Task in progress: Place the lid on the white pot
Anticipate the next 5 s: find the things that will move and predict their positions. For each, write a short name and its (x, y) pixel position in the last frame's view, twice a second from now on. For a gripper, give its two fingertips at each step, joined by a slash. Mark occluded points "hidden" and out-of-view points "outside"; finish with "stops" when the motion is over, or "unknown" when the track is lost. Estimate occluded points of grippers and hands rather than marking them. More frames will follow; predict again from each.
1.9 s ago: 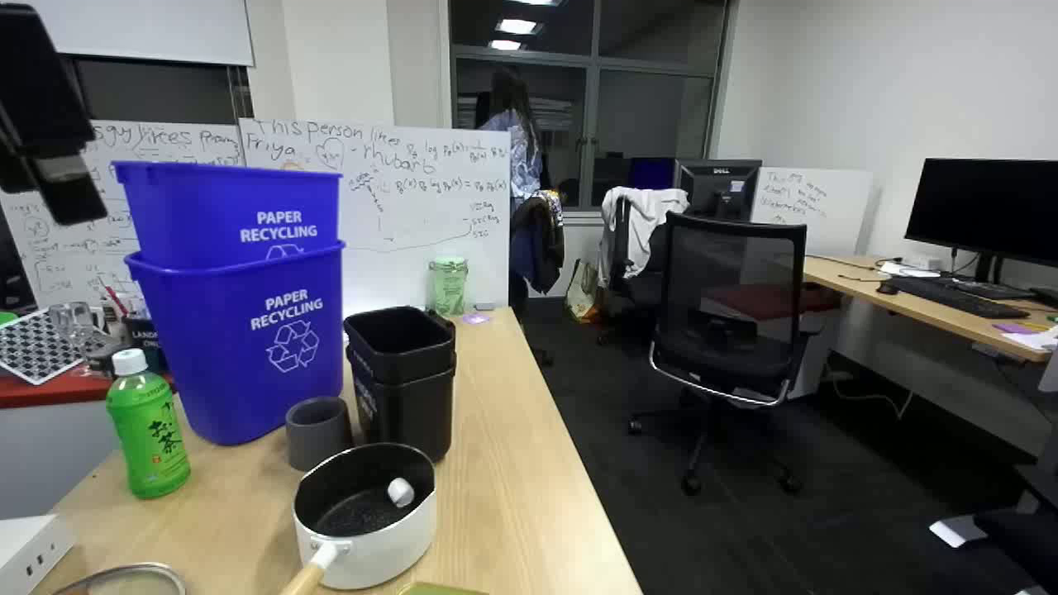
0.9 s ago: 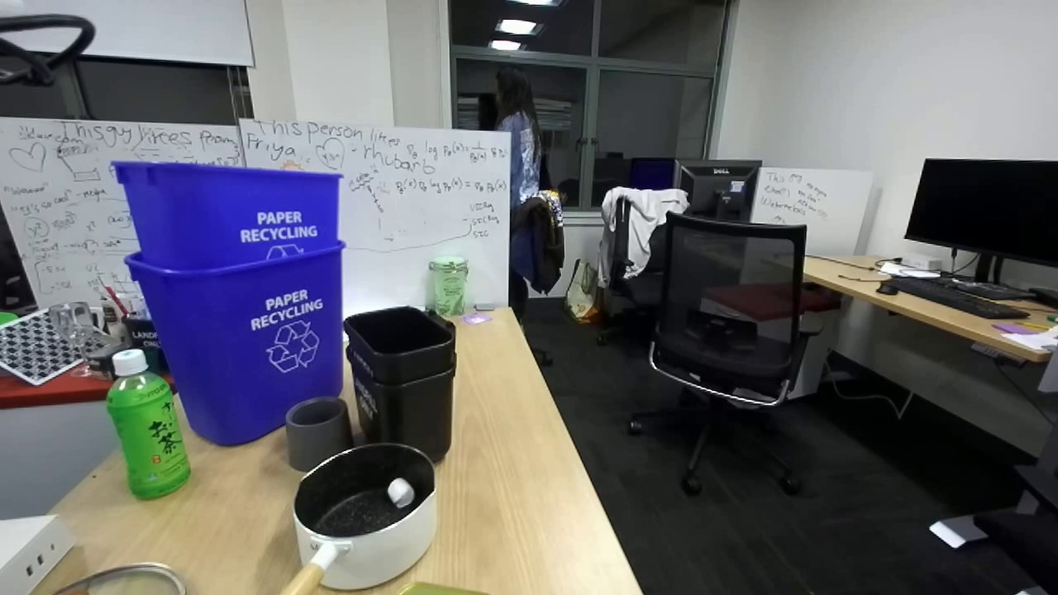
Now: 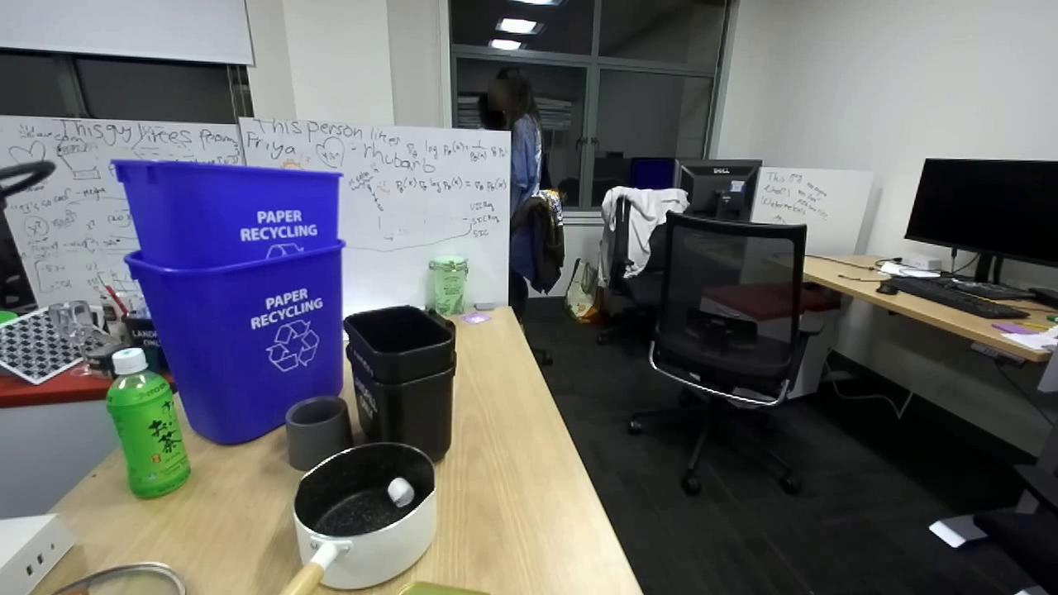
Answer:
gripper: outside outside outside outside outside outside outside outside outside outside (96, 558)/(71, 549)

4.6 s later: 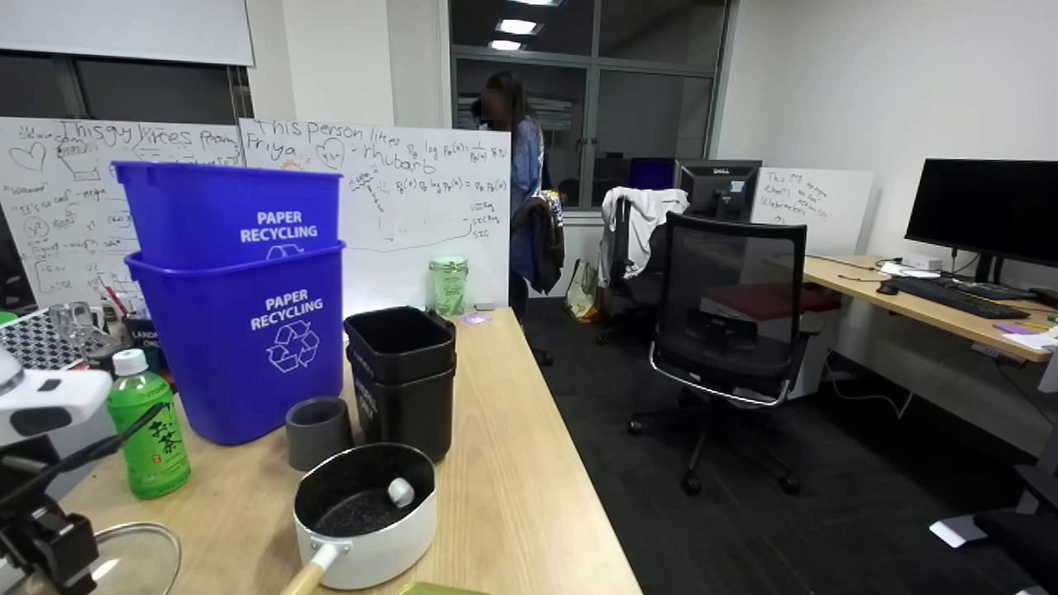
glass lid with wooden knob: (84, 593) (100, 581) (115, 570) (121, 569) (189, 537) (249, 466) (289, 456) (338, 467) (362, 458) (365, 460) (378, 476)
gripper: (82, 592)/(56, 584) (100, 557)/(75, 548) (124, 562)/(97, 553) (125, 563)/(98, 555) (211, 534)/(186, 525) (261, 434)/(237, 429) (307, 437)/(282, 434) (359, 444)/(336, 440) (376, 439)/(353, 435) (377, 442)/(355, 438) (396, 466)/(376, 457)

